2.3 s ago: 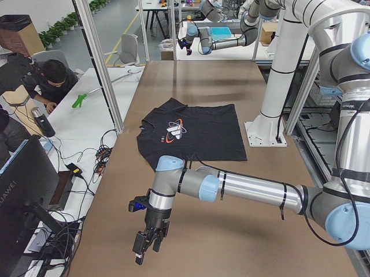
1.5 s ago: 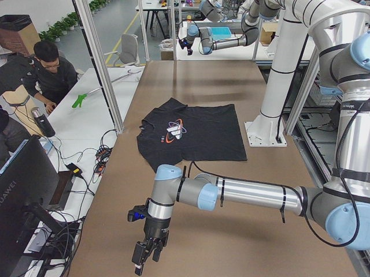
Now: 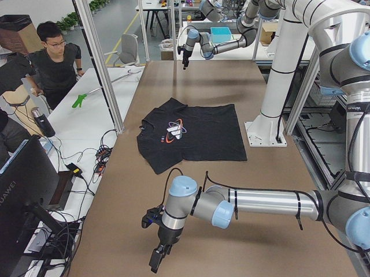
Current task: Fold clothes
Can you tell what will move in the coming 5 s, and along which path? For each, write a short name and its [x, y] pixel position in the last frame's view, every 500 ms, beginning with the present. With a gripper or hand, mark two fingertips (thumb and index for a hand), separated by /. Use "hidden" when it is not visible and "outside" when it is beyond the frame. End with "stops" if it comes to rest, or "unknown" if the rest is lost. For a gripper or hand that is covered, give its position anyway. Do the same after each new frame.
left gripper: [154, 272]/[152, 269] [155, 269]/[153, 267] [156, 266]/[154, 264] [157, 265]/[155, 263] [157, 265]/[155, 264] [158, 266]/[156, 264] [158, 267]/[156, 264] [158, 267]/[156, 265] [158, 267]/[156, 265] [158, 267]/[156, 264] [158, 264]/[156, 262]
right gripper: [184, 70]/[186, 69] [178, 82]/[180, 81] [173, 94]/[174, 92] [171, 98]/[172, 98] [170, 101]/[171, 101] [168, 104]/[170, 104] [167, 107]/[169, 107] [166, 109]/[168, 109] [165, 112]/[167, 111] [171, 112]/[173, 111] [179, 111]/[181, 110]
hand on the left: [42, 93]/[38, 96] [46, 97]/[42, 101] [49, 102]/[46, 106] [64, 89]/[64, 92] [60, 85]/[61, 88] [54, 82]/[55, 85] [50, 80]/[52, 83] stops
hand on the right: [79, 74]/[82, 77] outside outside [71, 80]/[73, 84] outside outside outside outside outside outside outside

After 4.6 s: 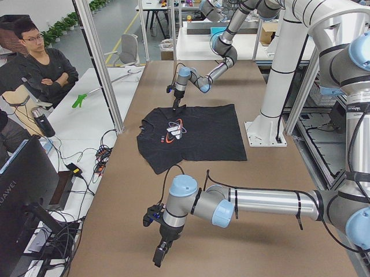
left gripper: [158, 267]/[156, 264] [158, 263]/[156, 261] [158, 259]/[156, 257] [158, 251]/[156, 249] [157, 213]/[155, 212] [157, 184]/[153, 182] [156, 180]/[153, 178] [156, 176]/[152, 174] [157, 167]/[155, 165] [159, 157]/[157, 157] [163, 148]/[160, 148]
right gripper: [173, 112]/[175, 111] [182, 110]/[183, 109] [190, 109]/[192, 108] [197, 107]/[199, 106] [199, 105]/[200, 104] stops

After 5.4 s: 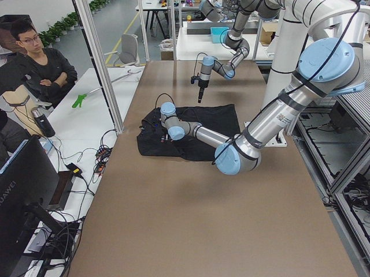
left gripper: [166, 141]/[162, 141] [170, 140]/[166, 140] [186, 141]/[181, 141] [210, 143]/[206, 143] [220, 144]/[215, 144] [221, 145]/[216, 145] [223, 145]/[218, 145] [231, 148]/[225, 148] [238, 151]/[232, 151] [245, 155]/[239, 155] [252, 160]/[246, 161]
right gripper: [199, 103]/[200, 102] [198, 103]/[200, 103] [203, 104]/[204, 103] [210, 104]/[212, 103] [218, 104]/[220, 103] [226, 104]/[227, 103] [233, 104]/[235, 103] stops

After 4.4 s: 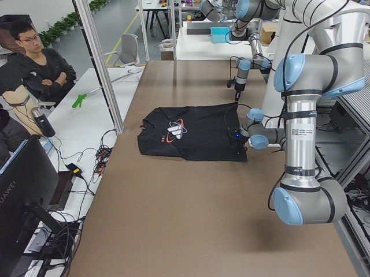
black printed T-shirt: [193, 132] [193, 132] [193, 132] [193, 132] [194, 132] [194, 131] [195, 131] [188, 130] [182, 130] [175, 130] [173, 130]
left gripper: [244, 154]/[238, 154] [250, 159]/[245, 160] [252, 161]/[247, 161] [249, 159]/[246, 159] [247, 153]/[245, 153] [246, 146]/[244, 145] [243, 138]/[242, 138] [218, 138]/[217, 137] [194, 138]/[192, 137] [177, 139]/[175, 139] [167, 140]/[165, 140]
right gripper: [235, 103]/[237, 103] [235, 103]/[237, 103] [235, 103]/[236, 103] [235, 102]/[236, 102] [234, 100]/[235, 100] [232, 97]/[233, 97] [229, 95]/[231, 95] [212, 93]/[214, 93] [195, 92]/[196, 92] [177, 89]/[178, 90] [172, 89]/[173, 90]

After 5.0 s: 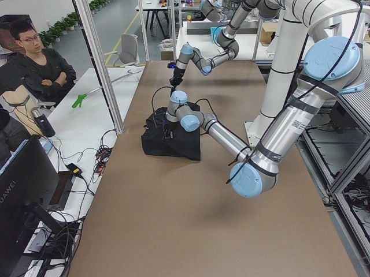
left gripper: [167, 140]/[165, 140] [159, 145]/[157, 144] [155, 149]/[152, 148] [155, 152]/[151, 152] [155, 155]/[150, 156] [157, 154]/[150, 156] [158, 154]/[151, 155] stops
right gripper: [172, 89]/[173, 90] [168, 92]/[170, 92] [166, 94]/[168, 95] [167, 97]/[170, 97] [168, 99]/[172, 99] [176, 101]/[181, 101] [186, 102]/[189, 103] [192, 103]/[196, 104] stops

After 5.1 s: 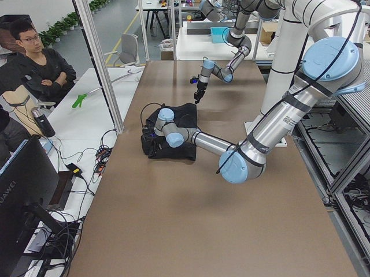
black printed T-shirt: [171, 132] [171, 132] [171, 132] [172, 132] [175, 130] [187, 126] [205, 122] [209, 122] stops
left gripper: [160, 154]/[153, 155] [161, 153]/[153, 154] [161, 153]/[153, 154] [161, 152]/[153, 154] [162, 151]/[154, 153] [163, 148]/[156, 150] [166, 145]/[159, 148] [179, 146]/[172, 149] [194, 148]/[187, 151] [208, 150]/[202, 152] [209, 150]/[203, 152]
right gripper: [195, 103]/[197, 104] [194, 104]/[197, 105] [195, 103]/[197, 104] [197, 103]/[199, 103] [203, 100]/[204, 100] [222, 99]/[224, 99] [249, 102]/[252, 101] [247, 103]/[251, 101] [237, 102]/[242, 101] [228, 102]/[233, 102] [224, 102]/[230, 102]

